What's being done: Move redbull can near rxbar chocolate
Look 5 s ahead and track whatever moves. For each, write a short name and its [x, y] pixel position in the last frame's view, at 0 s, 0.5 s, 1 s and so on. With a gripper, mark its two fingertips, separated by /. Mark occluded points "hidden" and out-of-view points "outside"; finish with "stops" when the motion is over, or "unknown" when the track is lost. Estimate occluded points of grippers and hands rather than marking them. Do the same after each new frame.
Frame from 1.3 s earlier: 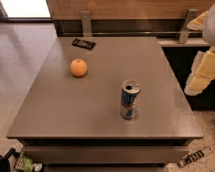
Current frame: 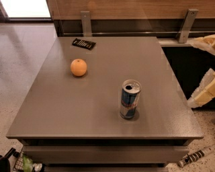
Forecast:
blue and silver Red Bull can: [130, 99] [130, 99] [130, 99] [130, 99] [130, 99] [130, 99] [130, 99] [129, 99] [129, 99] [128, 92] [126, 68]
robot gripper: [190, 42]/[189, 104] [178, 53]/[175, 109] [170, 56]/[166, 109] [162, 59]/[157, 109] [151, 65]/[146, 115] [142, 70]/[140, 123] [130, 78]/[129, 119] [129, 85]/[126, 109] [128, 88]/[124, 106] [127, 81]/[123, 97] [124, 58]/[121, 70]

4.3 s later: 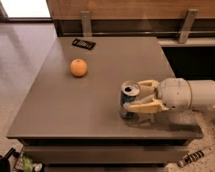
blue and silver Red Bull can: [129, 100] [127, 76] [124, 52] [121, 35] [114, 32] [110, 34] [106, 34] [102, 34] [100, 37] [99, 39] [99, 39]
robot gripper: [128, 88]/[124, 106] [125, 65]/[122, 79] [122, 43]/[119, 52] [118, 27]/[115, 34] [112, 25]/[109, 30] [107, 27]/[105, 32] [104, 28]/[101, 33] [99, 28]/[96, 34] [97, 32]/[94, 37] [97, 34]/[93, 39] [97, 34]/[94, 40]

